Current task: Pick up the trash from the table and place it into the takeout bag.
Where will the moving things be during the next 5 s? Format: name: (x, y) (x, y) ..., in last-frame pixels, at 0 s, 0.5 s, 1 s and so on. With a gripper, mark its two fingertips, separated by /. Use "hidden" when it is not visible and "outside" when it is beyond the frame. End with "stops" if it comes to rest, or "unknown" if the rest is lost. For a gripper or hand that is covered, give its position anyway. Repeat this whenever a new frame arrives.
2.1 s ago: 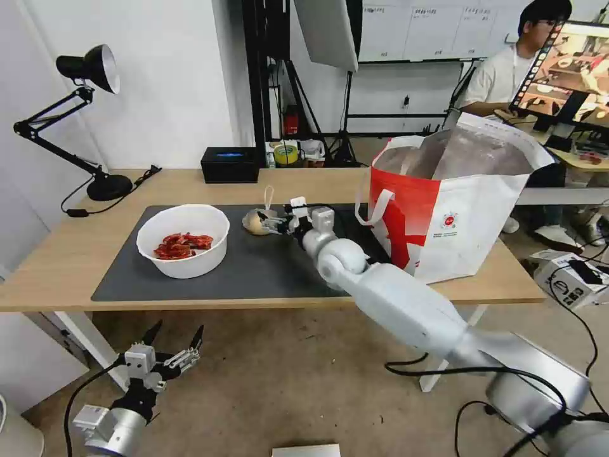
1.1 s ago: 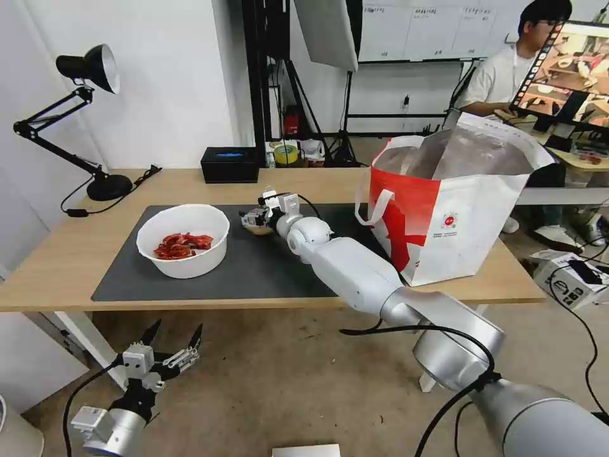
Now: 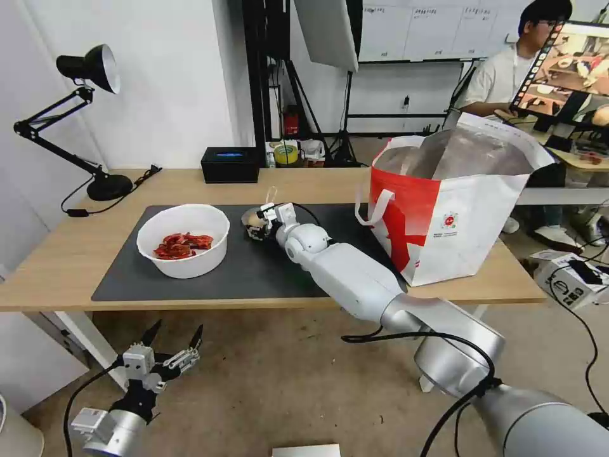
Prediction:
beige food scrap in clear plastic bag: (258, 221) (261, 218) (270, 215) (285, 181) (333, 143) (416, 121) hidden hidden hidden hidden hidden
robot's left gripper: (159, 323)/(202, 327) (162, 322)/(205, 326) (160, 321)/(204, 325) (160, 322)/(204, 326) (165, 325)/(209, 330) (177, 323)/(221, 330) (184, 322)/(227, 329) (182, 321)/(225, 328) stops
robot's right gripper: (267, 219)/(249, 227) (264, 219)/(261, 220) (272, 217)/(270, 218) (277, 196)/(275, 197) (332, 142)/(329, 142) (414, 124)/(410, 124) (437, 141)/(432, 142) (447, 140)/(419, 141) (452, 141)/(409, 143) (447, 150)/(404, 153) (433, 178)/(386, 186)

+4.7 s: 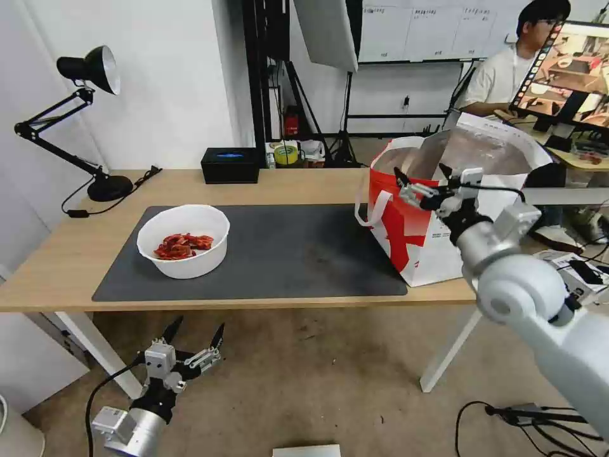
robot's left gripper: (181, 319)/(224, 326) (180, 319)/(223, 325) (182, 319)/(225, 325) (181, 318)/(223, 324) (183, 321)/(225, 327) (168, 301)/(210, 306) (127, 241)/(172, 242) (126, 228)/(167, 226) (115, 232)/(156, 227) (120, 246)/(157, 235) (127, 249)/(163, 238)
robot's right gripper: (440, 165)/(397, 169) (431, 205)/(384, 214) (439, 258)/(391, 262) (430, 296)/(385, 298) (423, 310)/(380, 313) stops

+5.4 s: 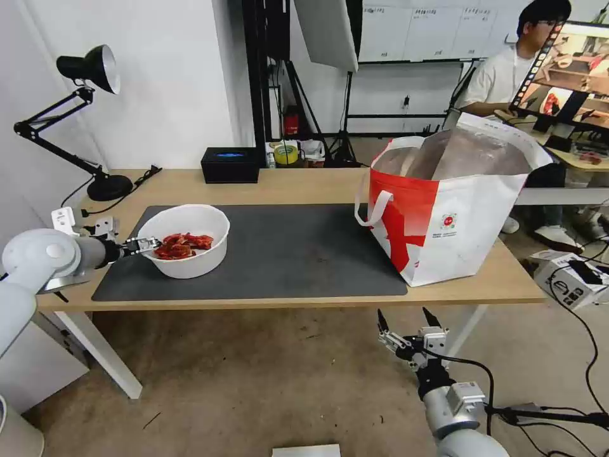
white bowl of crayfish shells: (184, 241) (182, 243) (181, 248) (187, 239) (214, 210) (257, 189) (301, 174) (351, 147) (390, 128) (410, 125) (431, 122)
robot's left gripper: (128, 252)/(161, 242) (141, 251)/(153, 247) (148, 249)/(148, 249) (151, 235)/(151, 235) (172, 207)/(172, 207) (222, 179)/(222, 179) (265, 165)/(265, 165) (315, 128)/(315, 128) (346, 109)/(346, 109) (373, 106)/(373, 106) (383, 109)/(383, 109)

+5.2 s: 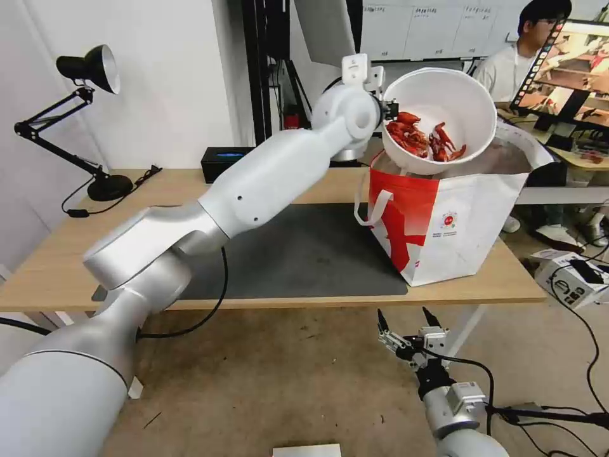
white bowl of crayfish shells: (439, 121) (433, 133) (434, 149) (429, 181) (422, 210) (421, 215) stops
robot's left gripper: (389, 108)/(389, 108) (384, 114)/(384, 114) (388, 132)/(389, 132) (394, 154)/(402, 155) (383, 155)/(414, 157) (366, 143)/(410, 144) (291, 134)/(330, 133) (189, 190)/(227, 193) (135, 227)/(176, 227) (110, 285)/(152, 281) (107, 315)/(149, 308)

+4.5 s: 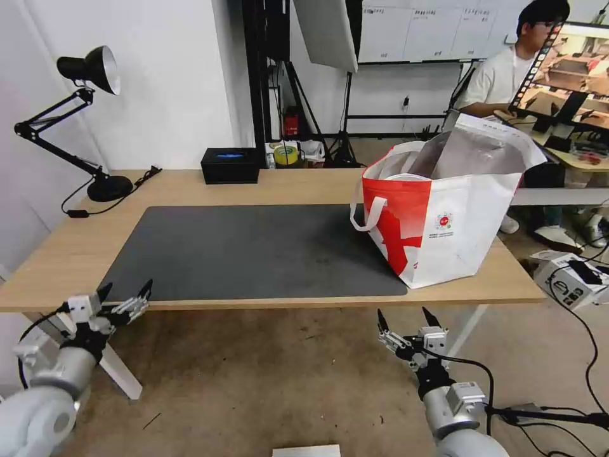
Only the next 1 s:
robot's left gripper: (110, 285)/(152, 281) (107, 315)/(149, 308) (106, 313)/(148, 308)

